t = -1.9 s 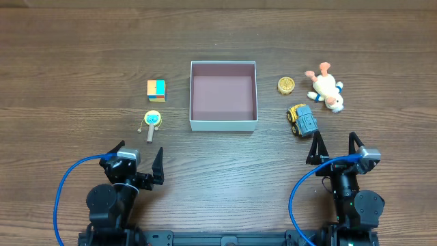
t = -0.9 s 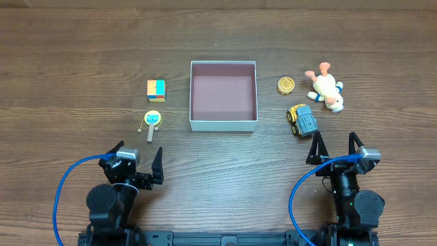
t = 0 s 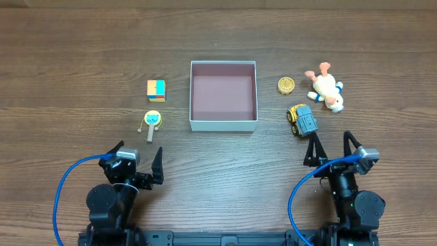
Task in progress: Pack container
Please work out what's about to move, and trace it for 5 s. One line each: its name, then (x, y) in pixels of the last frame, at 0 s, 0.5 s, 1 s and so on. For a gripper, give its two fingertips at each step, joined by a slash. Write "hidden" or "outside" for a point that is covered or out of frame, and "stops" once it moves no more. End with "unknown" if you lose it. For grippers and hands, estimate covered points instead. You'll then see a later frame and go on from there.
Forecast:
right gripper: (313, 133)/(347, 131) (290, 147)/(315, 134) (309, 130)/(343, 123) (330, 113)/(371, 114) (326, 105)/(366, 109) (307, 105)/(343, 108) (300, 105)/(335, 107) (297, 110)/(331, 110) (296, 116)/(328, 113) (294, 121)/(326, 115) (295, 121)/(322, 116)

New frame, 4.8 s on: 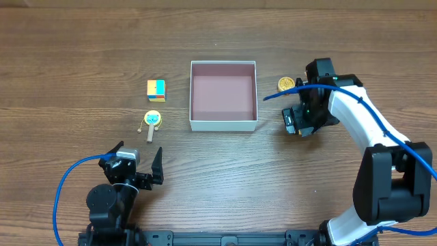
yellow and gray toy truck: (302, 120) (301, 120) (299, 109) (296, 85) (243, 81) (236, 92) (237, 93) (238, 95) (238, 102) (237, 109) (237, 109)
right gripper: (294, 122)/(324, 116) (296, 121)/(319, 117) (295, 109)/(314, 106) (292, 85)/(311, 83) (241, 84)/(259, 81) (230, 90)/(249, 89) (231, 91)/(249, 90) (231, 92)/(249, 90) (230, 91)/(252, 91) (256, 77)/(285, 78) (324, 43)/(363, 47)

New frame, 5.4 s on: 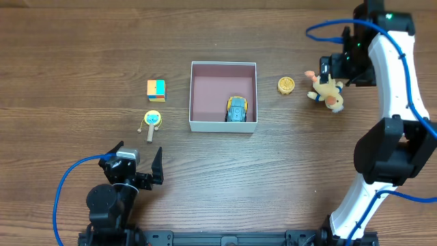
white plush duck: (326, 88) (326, 88) (326, 88) (327, 88) (328, 89) (323, 84) (291, 63) (234, 76) (224, 84) stops
right gripper: (328, 74)/(364, 77) (320, 83)/(353, 82) (318, 90)/(348, 85) (318, 91)/(346, 86) (320, 92)/(342, 87) (318, 85)/(336, 82) (287, 65)/(305, 62) (232, 75)/(253, 70) (250, 68)/(280, 65) (290, 52)/(325, 56) (293, 59)/(327, 64)

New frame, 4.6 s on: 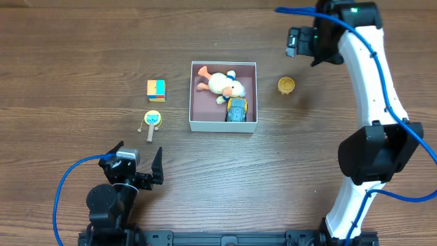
right gripper: (298, 49)/(334, 54) (292, 61)/(325, 66) (285, 73)/(317, 79) (282, 77)/(313, 84) (277, 80)/(308, 84) (274, 80)/(305, 84) stops

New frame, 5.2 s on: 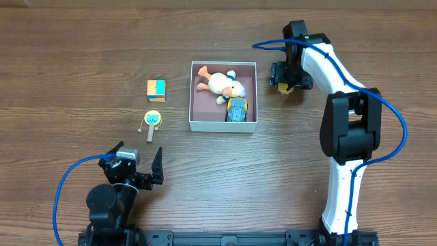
small round yellow toy: (286, 85) (287, 87) (270, 83) (253, 80) (228, 90) (211, 111) (204, 120) stops
right gripper: (277, 81)/(302, 84) (281, 82)/(296, 85) (263, 79)/(278, 80) (245, 76)/(261, 74) (220, 87)/(236, 83) (214, 87)/(236, 80) (248, 68)/(276, 66) (298, 55)/(330, 63) (306, 59)/(341, 69) (323, 58)/(362, 69) (332, 71)/(373, 84)

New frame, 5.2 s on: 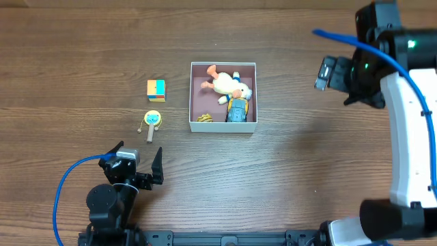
left gripper: (123, 141)/(161, 147) (123, 141)/(161, 147) (123, 141)/(161, 147) (122, 140)/(161, 147) (118, 137)/(161, 145) (115, 134)/(162, 143) (117, 106)/(158, 111) (121, 84)/(156, 85) (127, 84)/(161, 85) (134, 84)/(166, 85) (139, 87)/(169, 88)
right gripper: (328, 81)/(368, 94) (338, 99)/(381, 113) (333, 101)/(375, 113) stops

